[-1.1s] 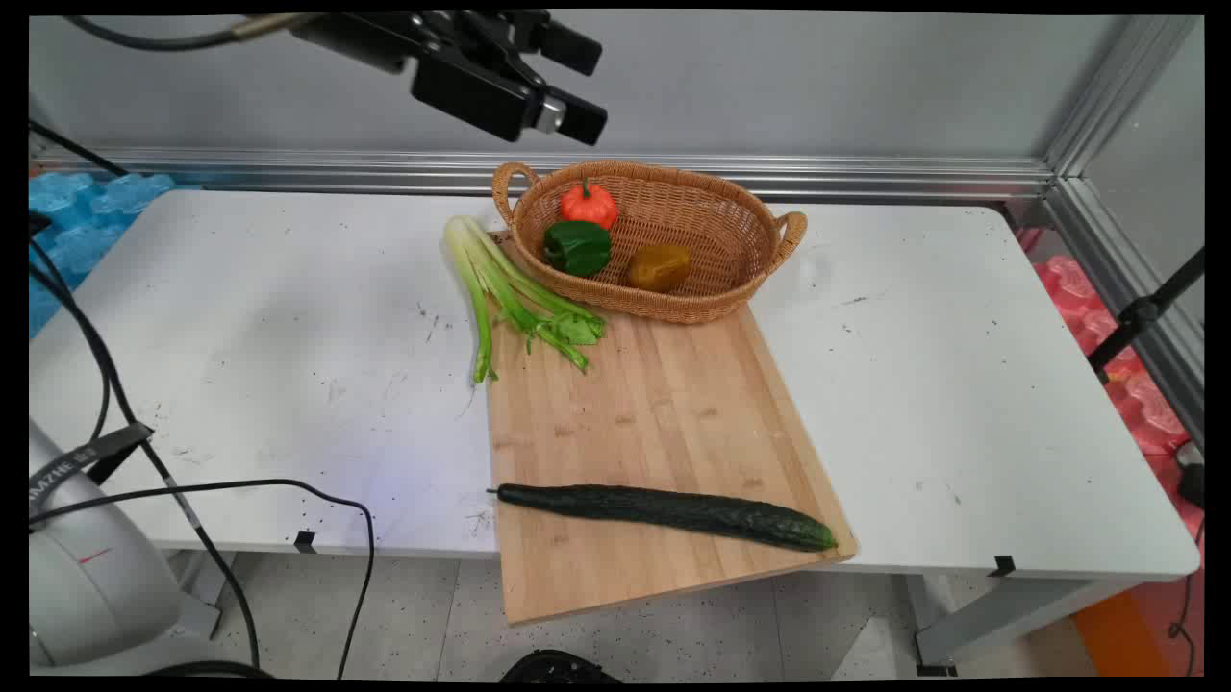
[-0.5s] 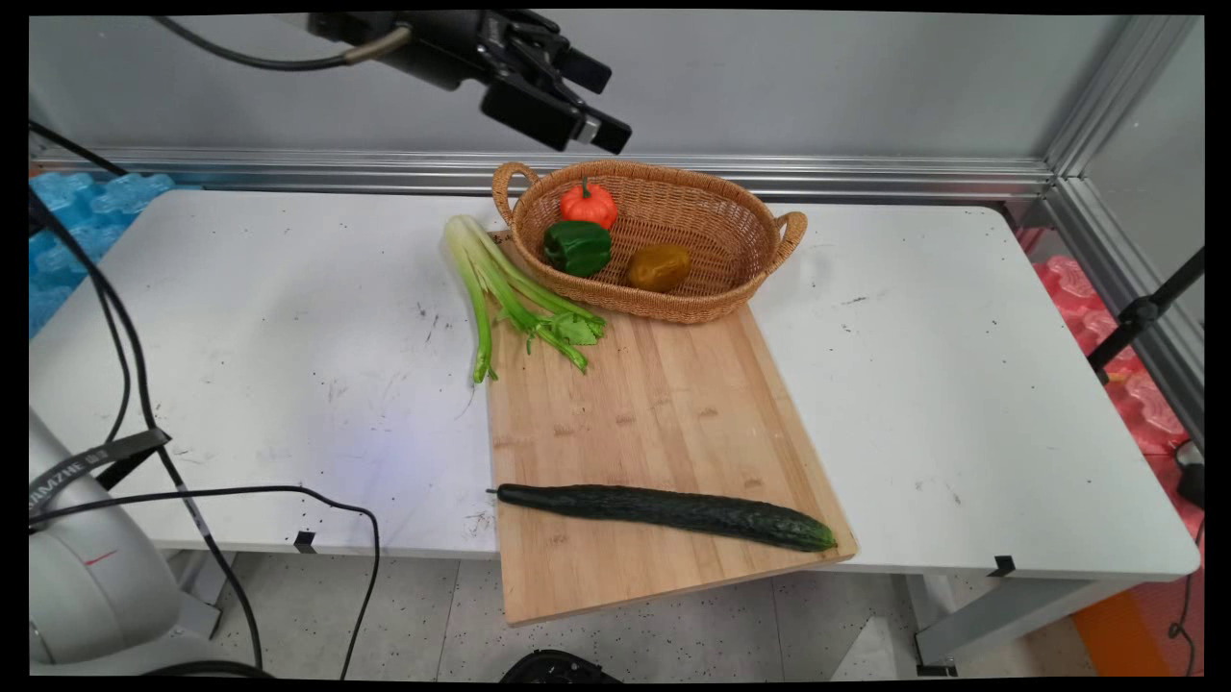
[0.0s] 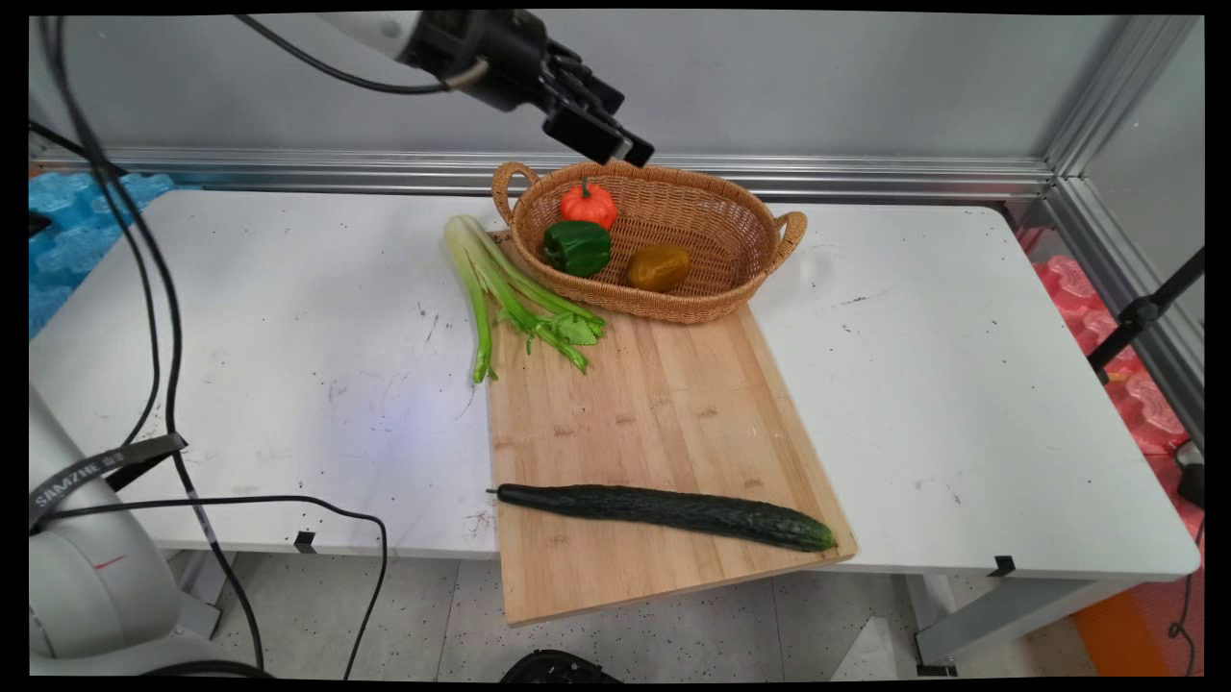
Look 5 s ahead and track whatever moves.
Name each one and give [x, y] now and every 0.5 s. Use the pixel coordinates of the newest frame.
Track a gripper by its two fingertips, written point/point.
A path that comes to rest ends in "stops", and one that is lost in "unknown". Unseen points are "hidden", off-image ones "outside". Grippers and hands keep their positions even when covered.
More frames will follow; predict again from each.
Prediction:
yellow-brown potato: [658, 265] [658, 265] [658, 265] [658, 265] [658, 265] [657, 256] [656, 243] [657, 226] [663, 206] [685, 232] [709, 277]
black two-finger gripper: [646, 156]/[619, 102] [661, 182]/[631, 134] [671, 212]/[642, 170] [673, 251]/[650, 211] [676, 276]/[655, 239] [674, 273]/[655, 237] [670, 260]/[653, 225] [667, 244]/[653, 209] [668, 228]/[656, 191] [678, 259]/[676, 215] [703, 304]/[702, 256]

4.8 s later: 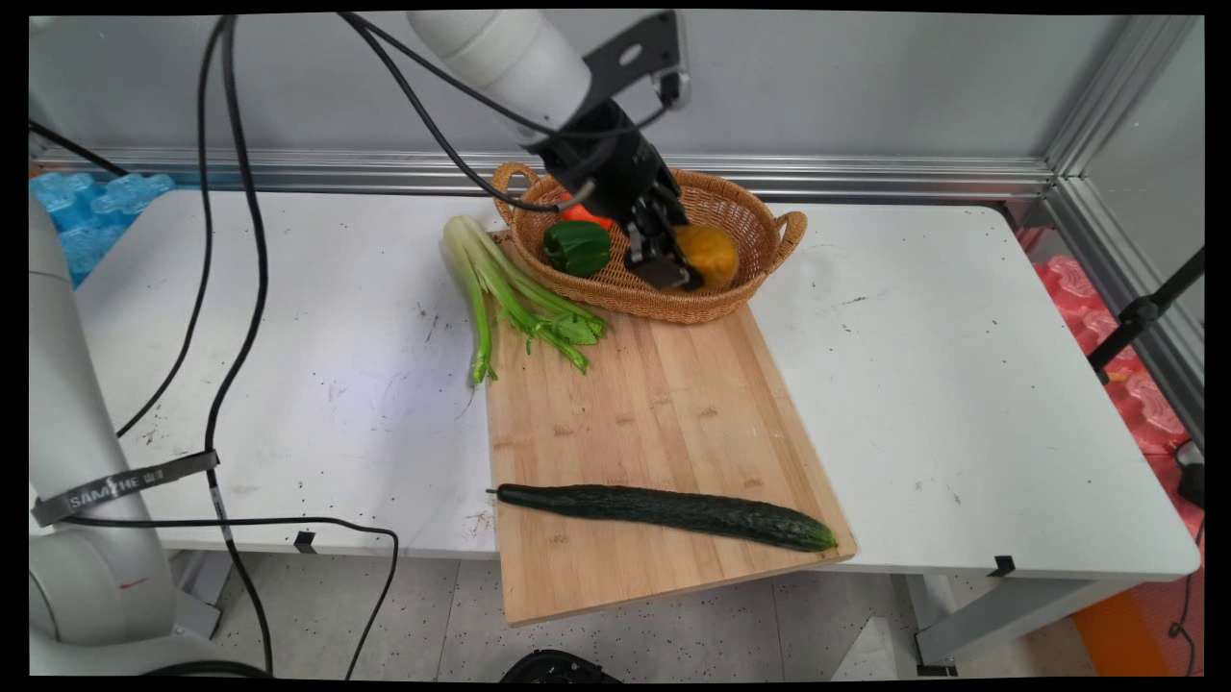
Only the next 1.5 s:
yellow-brown potato: [698, 256] [725, 310] [730, 360] [725, 390]
black two-finger gripper: [690, 283]/[690, 235] [721, 337]/[719, 289] [724, 383]/[724, 339] [717, 413]/[719, 371]

